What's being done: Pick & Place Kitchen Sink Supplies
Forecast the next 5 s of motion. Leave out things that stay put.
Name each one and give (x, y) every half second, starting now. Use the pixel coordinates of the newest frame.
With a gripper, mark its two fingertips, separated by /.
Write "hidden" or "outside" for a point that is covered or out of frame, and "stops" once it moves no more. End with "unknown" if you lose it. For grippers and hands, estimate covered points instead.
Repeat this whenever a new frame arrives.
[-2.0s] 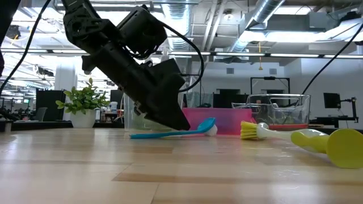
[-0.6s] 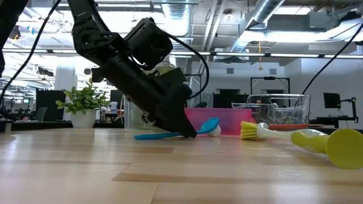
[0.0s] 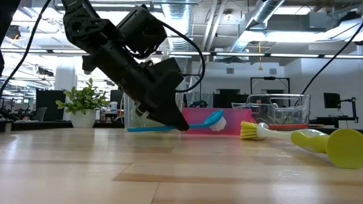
blue dish brush: (179, 124) (183, 120) (194, 61) hidden hidden hidden hidden hidden hidden hidden hidden
robot's left gripper: (185, 128)/(187, 128) (189, 125)/(191, 124) (202, 69)/(204, 66) outside outside outside outside outside outside outside outside

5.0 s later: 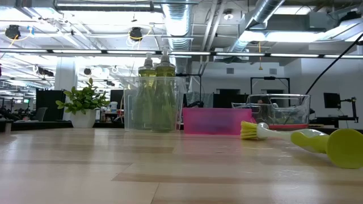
blue dish brush: hidden (193, 5) (233, 41) (267, 68) (273, 96) (274, 122) (276, 125) stops
red dish brush: (278, 126) (278, 126) (278, 126) (278, 126) (273, 123) (256, 116) (260, 129) stops
robot's left gripper: outside outside outside (148, 1)/outside (147, 4)/outside (147, 5)/outside (148, 4)/outside outside outside outside outside
robot's right gripper: outside outside (229, 27)/(232, 28) (255, 62)/(257, 62) (259, 85)/(262, 84) (258, 88)/(264, 87) (253, 64)/(258, 65) (252, 58)/(258, 61) (262, 97)/(275, 100) (256, 141)/(279, 140) (258, 169)/(281, 166)

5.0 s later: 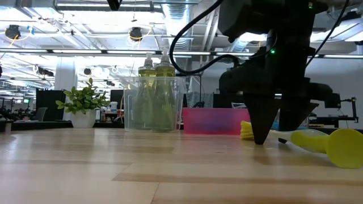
yellow and white dish brush: (305, 142) (302, 141) (277, 97) (252, 53) (243, 23) (261, 39) (268, 60) (270, 75) (271, 84) stops
robot's left gripper: outside outside outside outside outside outside (146, 3)/outside stops
robot's right gripper: (258, 169)/(281, 166) (263, 169)/(273, 169) (260, 147)/(264, 148) (220, 61)/(223, 64) (230, 14)/(232, 15) (257, 34)/(259, 34) (257, 60)/(258, 59) (255, 79)/(257, 78) (257, 83)/(259, 81) stops

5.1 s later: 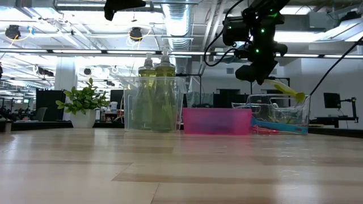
yellow and white dish brush: (273, 85) (273, 85) (273, 85) (273, 87) (273, 87) (274, 96) (277, 117) (277, 121) stops
robot's left gripper: (145, 4)/outside (145, 3)/outside (145, 3)/outside (145, 3)/outside (146, 2)/outside (146, 2)/outside outside outside outside outside (85, 17)/(74, 1)
robot's right gripper: (257, 85)/(260, 83) (257, 85)/(259, 83) (257, 85)/(259, 83) (257, 87)/(259, 85) (256, 87)/(259, 85) (255, 88)/(259, 86) (252, 83)/(258, 78) (250, 50)/(256, 48) (258, 12)/(261, 14) outside outside

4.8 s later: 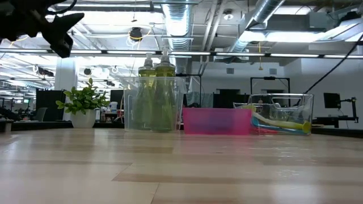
robot's left gripper: (82, 14)/outside (85, 16)/(74, 0) (88, 21)/(78, 6) (89, 25)/(80, 11) (90, 18)/(81, 4) stops
robot's right gripper: outside outside outside outside (311, 36)/(305, 40) (284, 53)/(282, 56) stops

